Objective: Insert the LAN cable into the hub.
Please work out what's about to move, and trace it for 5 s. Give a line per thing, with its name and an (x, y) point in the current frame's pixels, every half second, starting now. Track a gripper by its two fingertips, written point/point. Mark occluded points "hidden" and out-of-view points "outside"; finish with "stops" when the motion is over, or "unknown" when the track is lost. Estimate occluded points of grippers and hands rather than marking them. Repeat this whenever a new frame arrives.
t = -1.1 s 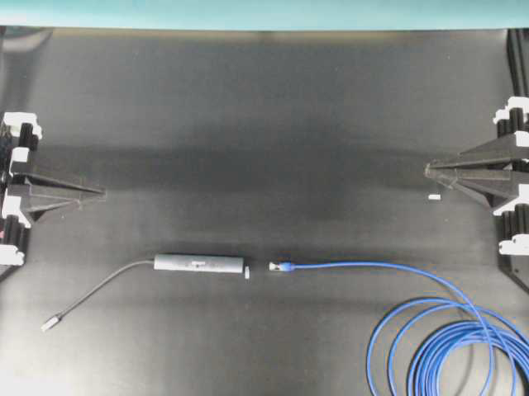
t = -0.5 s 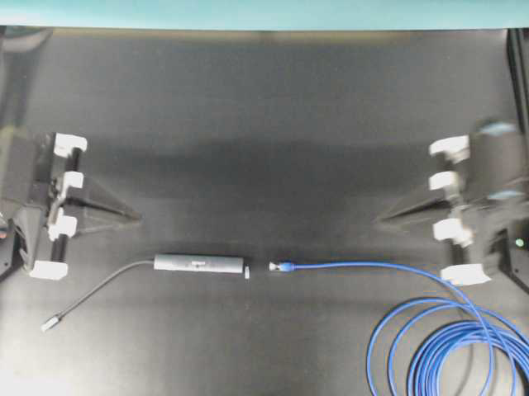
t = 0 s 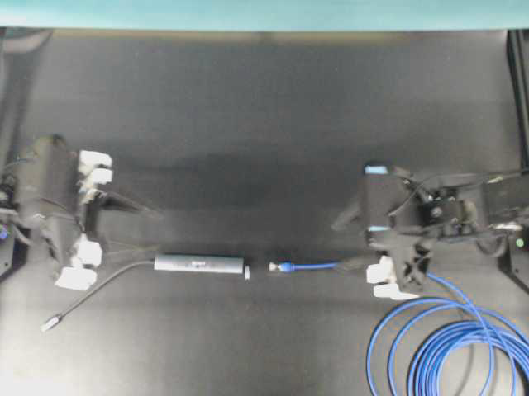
grey USB hub: (199, 264) (199, 264) (200, 264) (203, 263) (205, 262) (206, 260) (201, 259) (196, 257) (201, 256) (205, 252) (208, 252)
blue LAN cable plug: (282, 266) (282, 266) (282, 266) (282, 266) (282, 266) (282, 266) (282, 266) (282, 266) (281, 266) (264, 259) (260, 258)
robot's left gripper: (170, 208)/(166, 239) (186, 234)/(178, 278) (197, 240)/(191, 281) (214, 243)/(209, 282) (214, 255)/(212, 273) (227, 243)/(226, 263) (217, 245)/(215, 265) (217, 245)/(215, 265) (221, 244)/(219, 264) (226, 240)/(223, 261) (230, 239)/(228, 260)
robot's right gripper: (332, 261)/(330, 221) (316, 270)/(315, 215) (310, 273)/(311, 218) (311, 281)/(312, 226) (314, 281)/(315, 226) (310, 287)/(310, 236) (288, 292)/(287, 247) (285, 279)/(285, 252) (281, 272)/(282, 259) (264, 265)/(265, 252) (259, 264)/(260, 251)

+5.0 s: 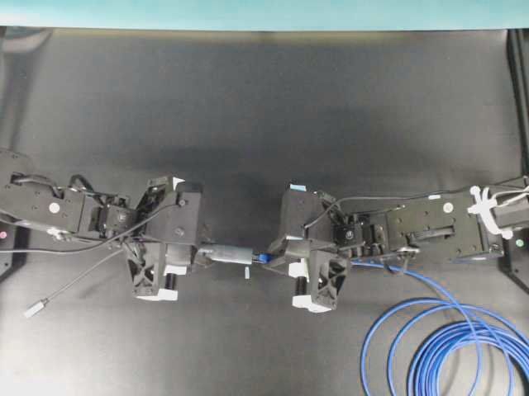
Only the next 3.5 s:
robot's left gripper: (230, 240)/(228, 260) (234, 240)/(232, 260) (240, 242)/(238, 262) (237, 242)/(234, 262) (230, 244)/(227, 263) (230, 241)/(228, 260) stops
robot's right gripper: (259, 264)/(260, 251) (256, 264)/(257, 251) (252, 264)/(253, 250) (262, 262)/(263, 249) (288, 286)/(291, 234) (309, 283)/(313, 232) (333, 280)/(335, 228) (337, 278)/(338, 226)

